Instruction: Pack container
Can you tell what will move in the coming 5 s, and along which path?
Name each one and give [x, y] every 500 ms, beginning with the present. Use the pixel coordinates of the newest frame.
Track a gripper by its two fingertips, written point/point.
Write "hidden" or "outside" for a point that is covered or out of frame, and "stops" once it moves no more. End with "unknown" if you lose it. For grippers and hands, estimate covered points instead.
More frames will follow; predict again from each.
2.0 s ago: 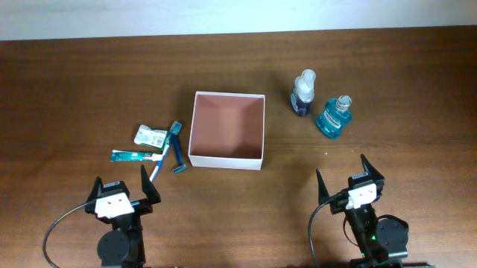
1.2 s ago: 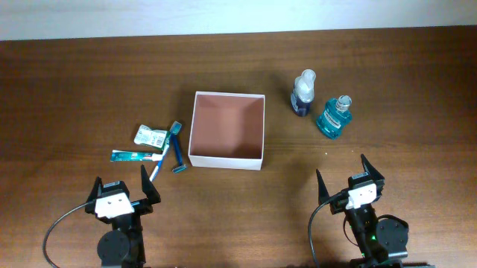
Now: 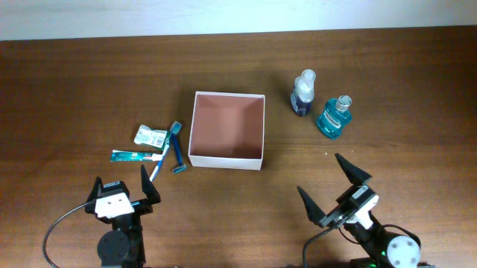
teal mouthwash bottle: [334, 118] [334, 118] [334, 118] [334, 118] [334, 118] [334, 118] [336, 118] [335, 119] [319, 124] [282, 110] [252, 101]
robot's right gripper: [301, 185]/[334, 157] [330, 135]/[373, 122] [328, 118]/[368, 110] [324, 121]/[349, 113] [333, 106]/[357, 101] [334, 101]/[352, 100] [340, 100]/[348, 100] [347, 103]/[354, 103] [344, 112]/[351, 113] [297, 79]/[304, 78] [240, 91]/[246, 88]

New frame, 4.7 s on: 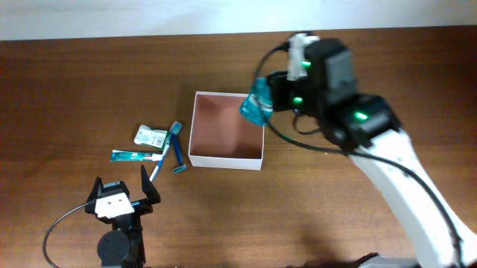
teal mouthwash bottle: [261, 100] [247, 102] [245, 103] [246, 105] stops
robot's right gripper: [266, 79]/[273, 78] [238, 88]/[244, 84] [233, 88]/[238, 84] [232, 94]/[237, 90] [230, 95]/[245, 84] [229, 93]/[252, 78] [311, 62]/[356, 59] [312, 67]/[348, 67] [296, 68]/[326, 67] [292, 74]/[318, 72] [298, 76]/[313, 75]

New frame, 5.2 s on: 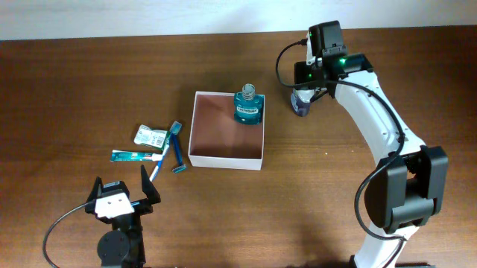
dark blue bottle with clear cap: [303, 94] [309, 96] [315, 99] [286, 113] [255, 126] [247, 134] [252, 135] stops
robot's right gripper: [300, 76]/[311, 75] [304, 76]/[312, 76] [314, 79]/[323, 78] [286, 91]/[295, 91] [255, 101]/[265, 101] [244, 110]/[253, 110] [245, 110]/[254, 110] [246, 110]/[255, 110] [241, 109]/[261, 109] [245, 97]/[271, 94] [364, 68]/[409, 81]

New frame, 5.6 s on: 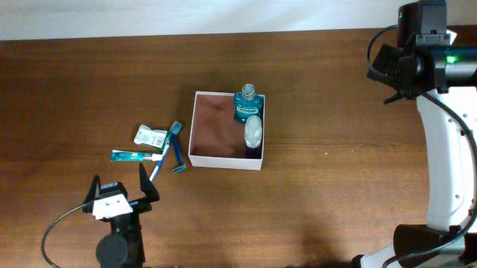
teal toothpaste tube: [136, 156] [136, 156] [136, 156] [136, 156] [136, 156] [136, 156] [136, 155] [137, 154] [133, 156] [103, 117] [174, 96]
robot's left gripper: [98, 176]/[139, 165] [104, 158]/[148, 154] [110, 110]/[152, 106] [124, 145]/[142, 129] [149, 155]/[155, 148] [153, 164]/[159, 156] [145, 165]/[152, 153] [145, 168]/[154, 151] [148, 163]/[149, 160] [112, 134]/[114, 131] [188, 105]/[191, 104]

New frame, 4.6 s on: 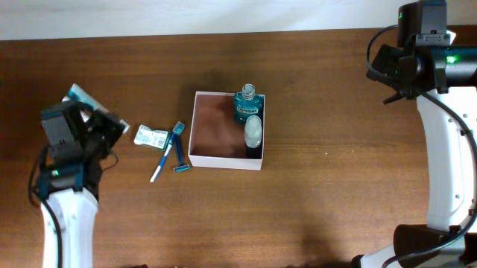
teal toothpaste tube: [96, 107] [193, 94] [221, 117] [228, 130] stops
green and white packet: [152, 137] hidden [152, 137] [152, 137] [152, 137] [152, 137] [153, 138] [164, 131] [187, 111] [210, 91] [217, 106]
robot's left gripper: [117, 117]/[119, 114] [201, 110]/[204, 109] [213, 123]/[226, 124] [164, 115]/[185, 108] [142, 137]/[157, 121] [150, 150]/[161, 129] [150, 152]/[162, 128] [153, 146]/[159, 134] [140, 106]/[150, 98] [200, 93]/[215, 93] [213, 117]/[227, 119]

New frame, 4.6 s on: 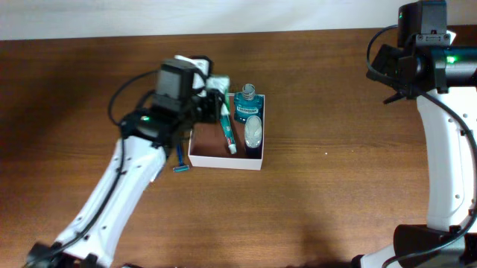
green and white packet: [217, 92] [217, 109] [217, 127] [217, 141] stops
blue and white toothbrush: [168, 151] [168, 151] [168, 151] [168, 151] [168, 151] [168, 151] [163, 149] [163, 141] [198, 121] [217, 114] [220, 118]
robot's left gripper: [209, 100]/[224, 101] [211, 117]/[228, 120] [164, 112]/[198, 112] [141, 131]/[166, 129] [157, 149]/[167, 149] [163, 150]/[173, 150] [168, 148]/[169, 148] [158, 127]/[160, 127] [195, 108]/[197, 109] [219, 107]/[221, 107] [221, 115]/[223, 116]

